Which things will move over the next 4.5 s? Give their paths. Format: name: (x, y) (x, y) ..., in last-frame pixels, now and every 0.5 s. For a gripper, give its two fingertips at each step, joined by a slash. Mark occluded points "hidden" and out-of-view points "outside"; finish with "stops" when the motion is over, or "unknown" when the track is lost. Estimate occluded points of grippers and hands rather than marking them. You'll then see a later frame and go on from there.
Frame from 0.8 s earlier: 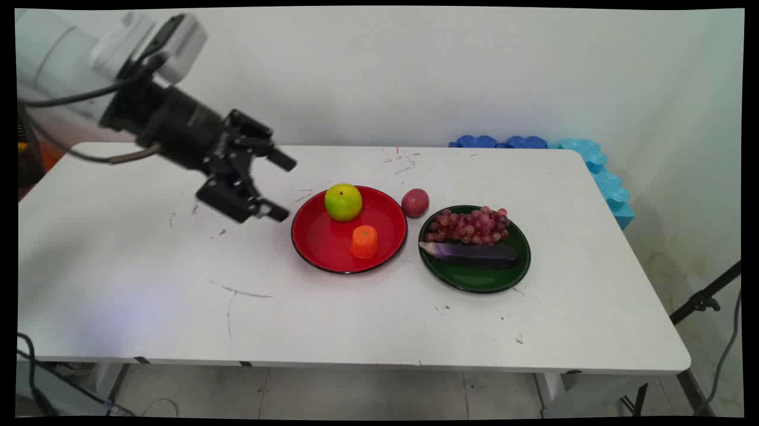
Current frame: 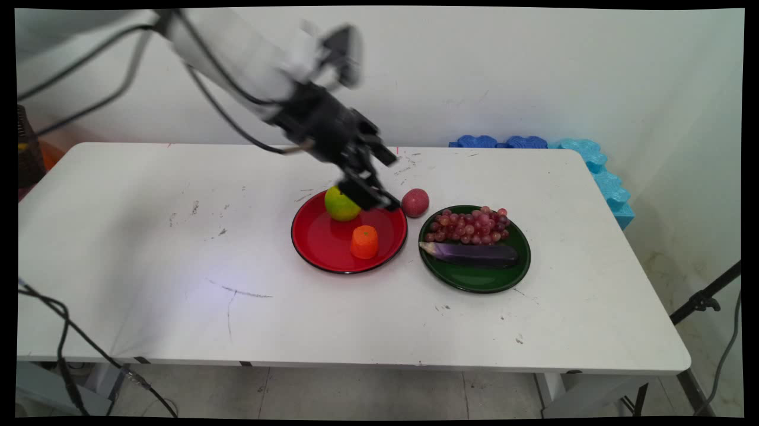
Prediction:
purple eggplant: (471, 253) (471, 253) (471, 253) (471, 253) (473, 254) (479, 243) (467, 241) (433, 270) (410, 307) (407, 317)
black two-finger gripper: (396, 207)/(394, 161) (441, 242)/(438, 204) (463, 268)/(461, 232) (467, 279)/(465, 243) (467, 272)/(466, 247) (469, 256)/(468, 236) (451, 253)/(452, 233) (413, 283)/(417, 261) (395, 321)/(399, 297) (396, 332)/(397, 308)

